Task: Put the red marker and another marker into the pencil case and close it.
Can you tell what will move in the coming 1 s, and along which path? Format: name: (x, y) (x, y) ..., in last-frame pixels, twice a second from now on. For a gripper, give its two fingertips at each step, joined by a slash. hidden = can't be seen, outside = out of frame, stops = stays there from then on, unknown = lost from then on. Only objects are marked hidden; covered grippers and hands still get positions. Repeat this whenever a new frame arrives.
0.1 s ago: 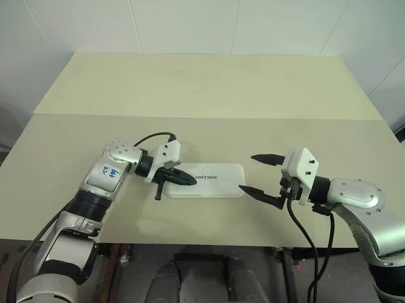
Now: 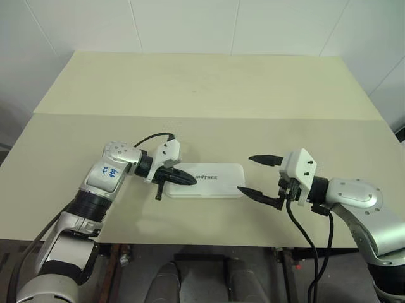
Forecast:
left gripper: (197, 181)/(196, 183) (184, 164)/(186, 179) (171, 146)/(176, 174)
right gripper: (248, 158)/(237, 187) (248, 150)/(238, 180) (249, 143)/(239, 172)

